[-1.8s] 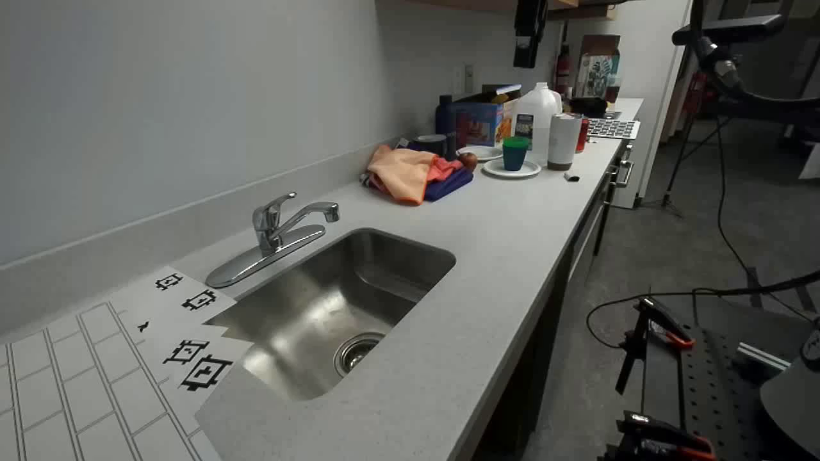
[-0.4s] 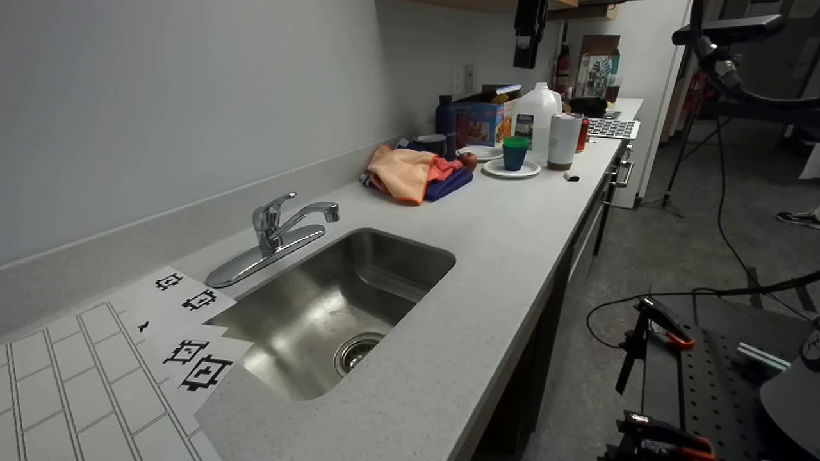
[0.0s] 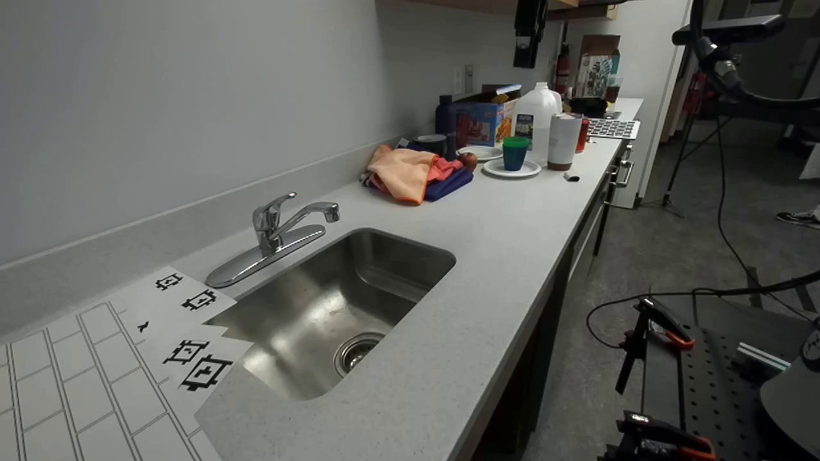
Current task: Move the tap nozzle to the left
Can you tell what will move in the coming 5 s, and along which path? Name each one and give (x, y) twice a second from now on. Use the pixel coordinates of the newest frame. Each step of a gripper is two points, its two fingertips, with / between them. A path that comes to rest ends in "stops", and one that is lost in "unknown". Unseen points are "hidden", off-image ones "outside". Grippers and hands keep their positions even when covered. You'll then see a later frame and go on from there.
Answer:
gripper: (528, 66)/(521, 66) (526, 70)/(520, 71) (507, 88)/(498, 92) (463, 116)/(454, 124) (423, 145)/(414, 157) (399, 167)/(388, 183) (378, 190)/(367, 208) (376, 192)/(364, 210) (372, 189)/(359, 207) (356, 188)/(342, 207) (341, 195)/(324, 213)

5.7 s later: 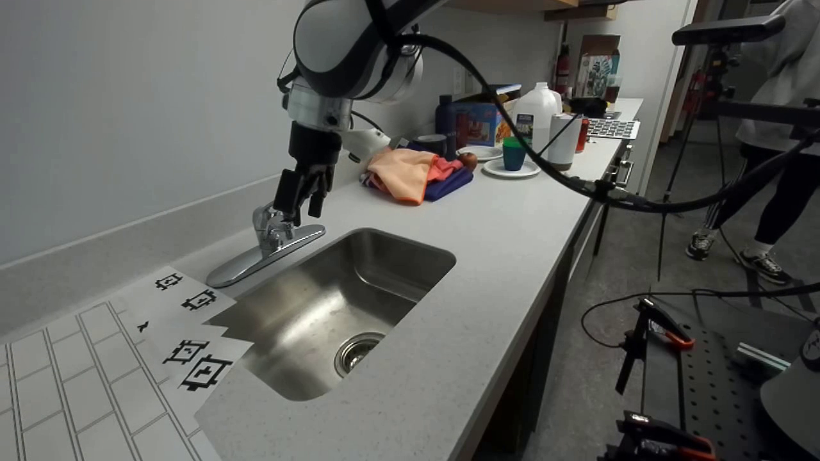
chrome tap nozzle: (277, 229) (260, 232) (245, 234) (231, 235) (218, 236) stops
gripper: (313, 215)/(292, 232) (295, 226)/(269, 241) (276, 231)/(246, 245) (252, 234)/(218, 247) (239, 229)/(203, 241) (235, 229)/(198, 240) (235, 211)/(194, 218) (254, 191)/(211, 191) (298, 209)/(262, 215) (340, 198)/(316, 213) (349, 171)/(327, 191)

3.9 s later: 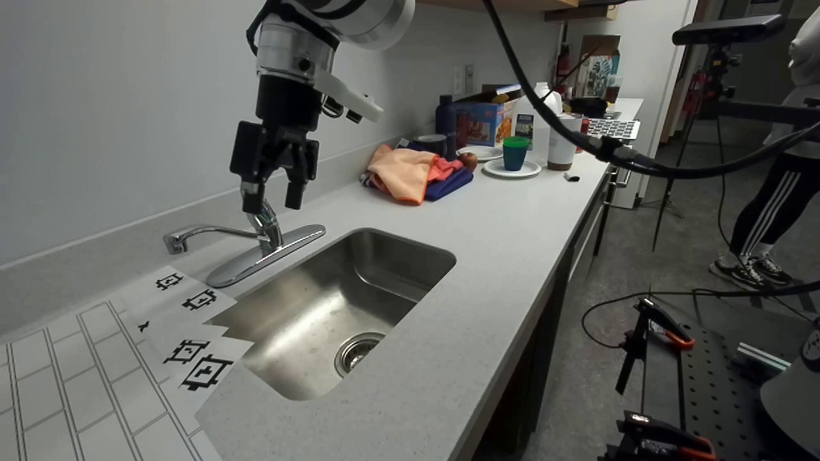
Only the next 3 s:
gripper: (292, 207)/(255, 212) (336, 202)/(310, 215) (350, 174)/(329, 193) (343, 163)/(320, 187) (343, 168)/(318, 196) stops

